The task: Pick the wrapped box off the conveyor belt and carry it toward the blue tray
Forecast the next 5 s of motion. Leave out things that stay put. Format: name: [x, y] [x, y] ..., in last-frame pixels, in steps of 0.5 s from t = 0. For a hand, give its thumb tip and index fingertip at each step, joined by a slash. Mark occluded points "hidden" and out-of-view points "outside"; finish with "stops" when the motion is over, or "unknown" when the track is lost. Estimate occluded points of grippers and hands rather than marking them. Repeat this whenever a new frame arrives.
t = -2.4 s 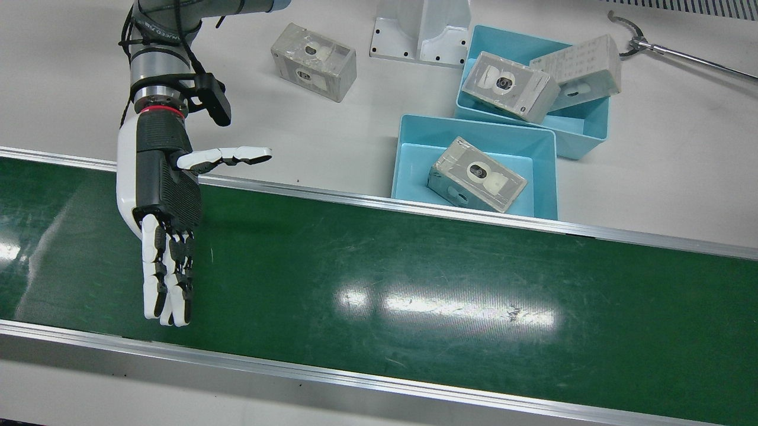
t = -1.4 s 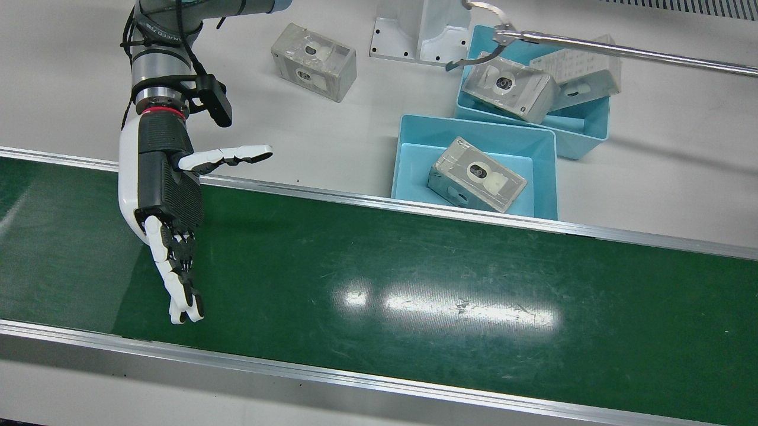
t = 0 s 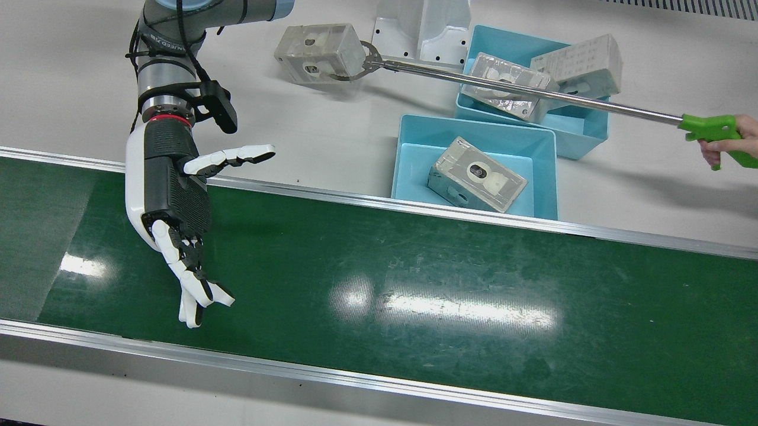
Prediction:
large white wrapped box: hidden hidden hidden hidden [744, 327] [735, 322] [724, 315] [705, 310] [683, 306] [658, 302] [630, 297]
small grey wrapped box: [319, 53] [449, 36] [528, 30] [528, 40] stops
small grey wrapped box: [477, 179] [477, 179] [477, 179] [477, 179] [477, 179] [476, 182] [549, 103] [568, 86] [568, 91] stops
metal reacher tool with green handle: [552, 96] [618, 52] [656, 48] [650, 109] [642, 163] [624, 186] [664, 103] [676, 75] [677, 66] stops
black and white robot hand: [275, 150]/[232, 302] [276, 157]/[230, 304] [277, 162]/[228, 307] [276, 165]/[226, 311] [275, 168]/[225, 315] [275, 165]/[226, 315] [282, 157]/[238, 313] [286, 156]/[246, 311] [289, 157]/[251, 308] stops

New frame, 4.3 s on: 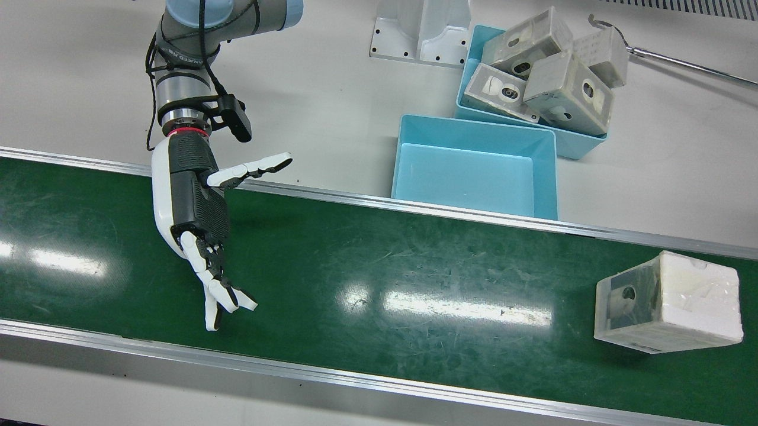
large white wrapped box: [668, 303] [640, 299] [612, 295] [581, 290] [552, 286] [522, 282] [494, 278] [466, 273] [435, 269] [403, 265] [381, 258]
black and white robot hand: [290, 157]/[255, 306] [287, 161]/[251, 309] [284, 164]/[248, 312] [284, 156]/[250, 311] [286, 157]/[253, 308] [295, 174]/[257, 303] [292, 186]/[257, 304] [289, 197]/[256, 305] [292, 184]/[260, 310] [298, 163]/[265, 317] [311, 173]/[295, 307]

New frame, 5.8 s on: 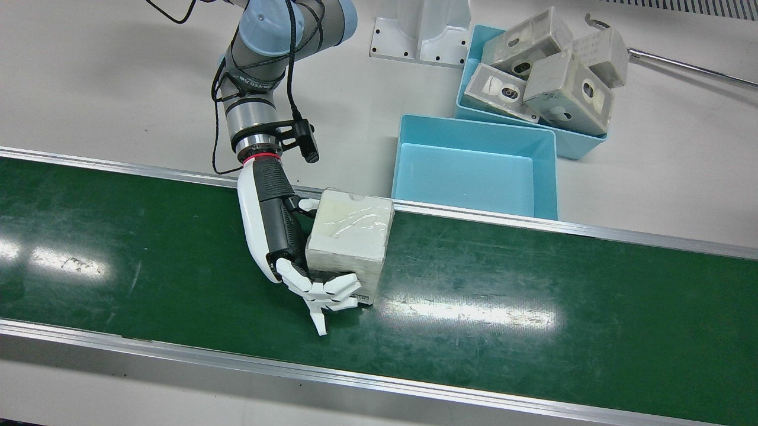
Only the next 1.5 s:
large white wrapped box: [349, 245] [371, 186] [409, 131] [459, 90]
black and white robot hand: [338, 208]/[359, 282] [347, 161]/[369, 225] [378, 109]/[397, 169] [432, 58]/[444, 124]

